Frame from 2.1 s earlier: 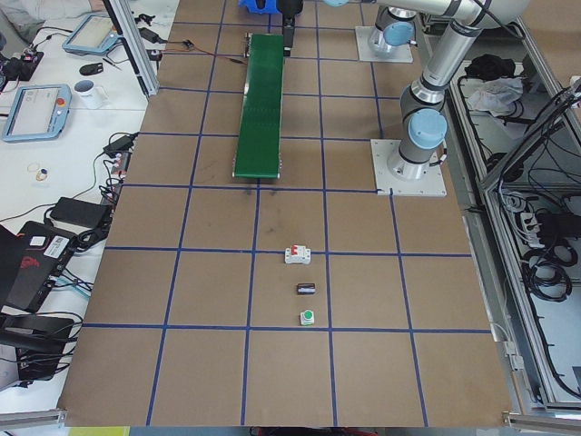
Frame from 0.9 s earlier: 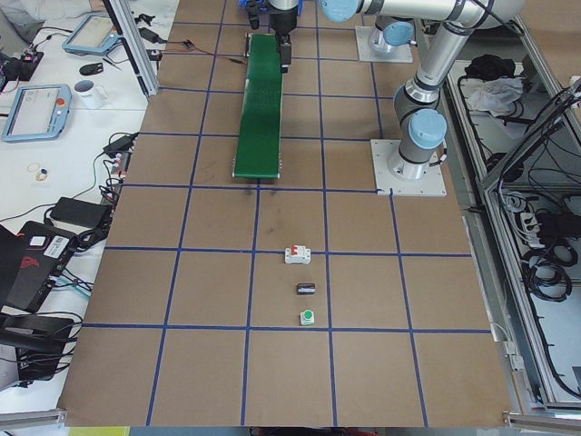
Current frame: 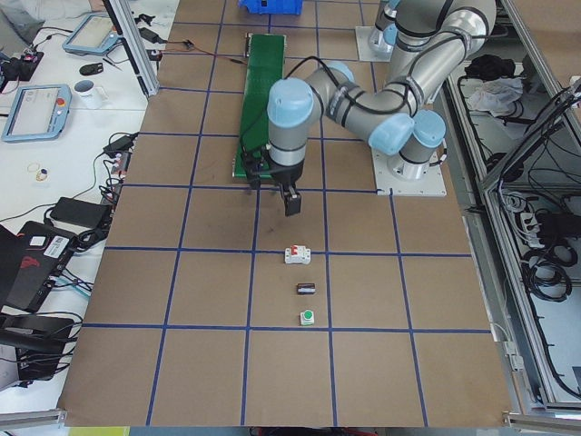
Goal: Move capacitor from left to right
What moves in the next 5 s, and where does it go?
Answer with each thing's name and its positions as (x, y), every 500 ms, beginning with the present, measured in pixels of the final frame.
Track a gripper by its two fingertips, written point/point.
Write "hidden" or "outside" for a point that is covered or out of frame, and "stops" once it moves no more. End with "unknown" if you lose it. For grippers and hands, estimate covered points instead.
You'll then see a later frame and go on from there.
dark cylindrical capacitor: (306, 289) (306, 289) (306, 289) (306, 289) (306, 289) (306, 289) (306, 289) (306, 289) (308, 286) (311, 282) (314, 278)
robot's left gripper: (287, 196)/(277, 170) (299, 279)/(290, 250) (299, 290)/(295, 261) (300, 293)/(297, 265) (302, 295)/(298, 267) (306, 298)/(303, 271) (309, 299)/(306, 274) (309, 301)/(305, 278) (310, 293)/(307, 279) (321, 290)/(319, 280) (299, 259)/(298, 249)
robot's right gripper: (265, 4)/outside (263, 19)/(262, 8) (261, 25)/(261, 14) (253, 31)/(254, 21) (254, 36)/(256, 28) (258, 38)/(260, 30) (257, 39)/(260, 33) stops

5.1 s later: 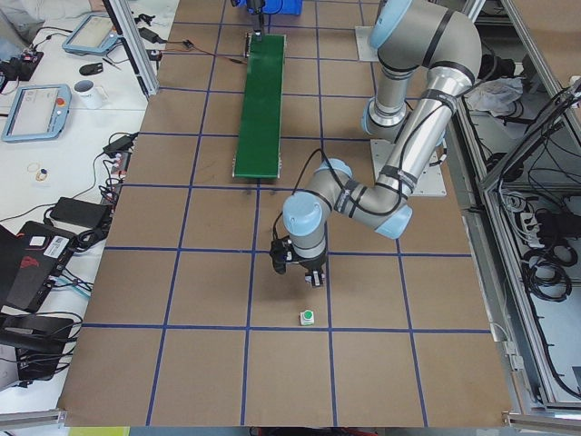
dark cylindrical capacitor: (314, 277) (283, 221) (251, 165) (244, 155) (247, 154) (253, 148) (254, 137) (255, 127) (256, 120) (256, 112) (257, 104)
robot's left gripper: (293, 250)/(292, 240) (252, 182)/(252, 175) (248, 156)/(248, 149) (247, 162)/(247, 155) (250, 157)/(250, 150) (256, 152)/(255, 142) (254, 133)/(252, 113) (268, 91)/(268, 71) (288, 67)/(288, 47) (282, 64)/(283, 46) (268, 58)/(270, 40)
robot's right gripper: (259, 44)/(262, 37) (258, 45)/(262, 38) (258, 45)/(262, 38) (256, 45)/(260, 38) (251, 45)/(254, 37) (253, 48)/(257, 41) (255, 49)/(259, 41) (252, 50)/(256, 42) (252, 50)/(255, 43) (254, 54)/(256, 46) (254, 55)/(256, 47)

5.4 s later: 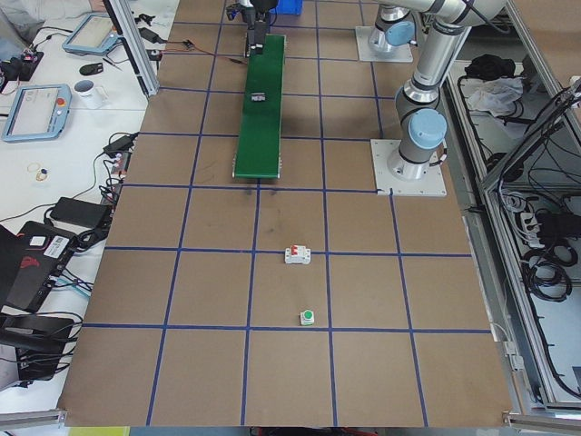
dark cylindrical capacitor: (258, 97) (258, 89) (259, 81) (261, 73) (261, 67) (262, 61) (262, 56) hidden hidden hidden hidden
robot's right gripper: (254, 55)/(255, 48) (253, 56)/(255, 49) (254, 57)/(255, 50) (254, 57)/(256, 51) (254, 58)/(256, 51) (255, 58)/(257, 51) (259, 59)/(260, 54) (259, 53)/(259, 50) (257, 16)/(256, 12) outside outside

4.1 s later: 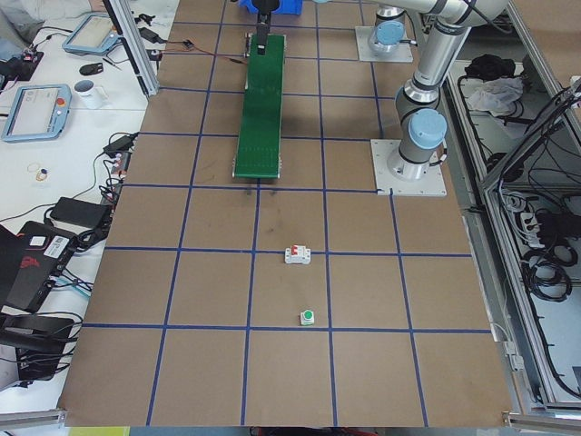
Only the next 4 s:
robot's right gripper: (258, 9)/(257, 5) outside outside outside outside outside outside outside outside

